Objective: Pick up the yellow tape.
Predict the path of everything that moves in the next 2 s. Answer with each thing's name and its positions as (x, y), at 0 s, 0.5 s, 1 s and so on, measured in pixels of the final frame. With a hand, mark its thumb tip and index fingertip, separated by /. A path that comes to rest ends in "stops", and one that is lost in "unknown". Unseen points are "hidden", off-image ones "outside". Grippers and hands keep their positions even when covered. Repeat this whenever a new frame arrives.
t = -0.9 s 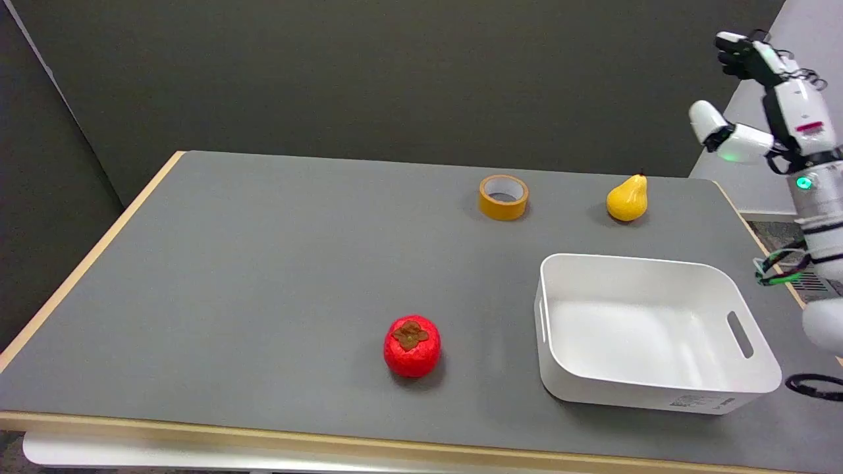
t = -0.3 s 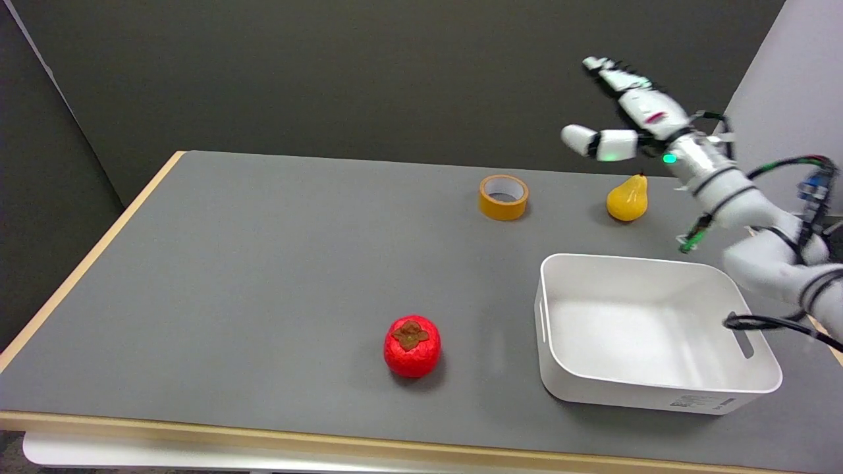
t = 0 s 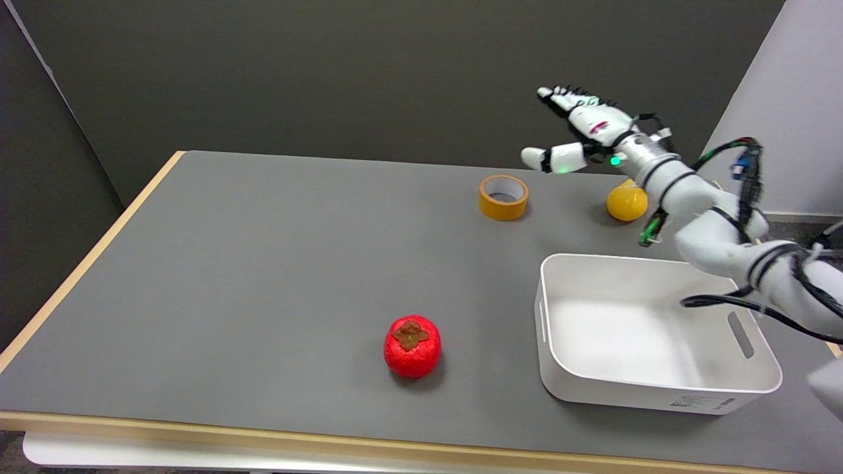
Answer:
white robot hand: (526, 155)/(540, 91) (497, 184)/(508, 129) (479, 201)/(493, 151) (479, 213)/(485, 164) (485, 220)/(481, 176)

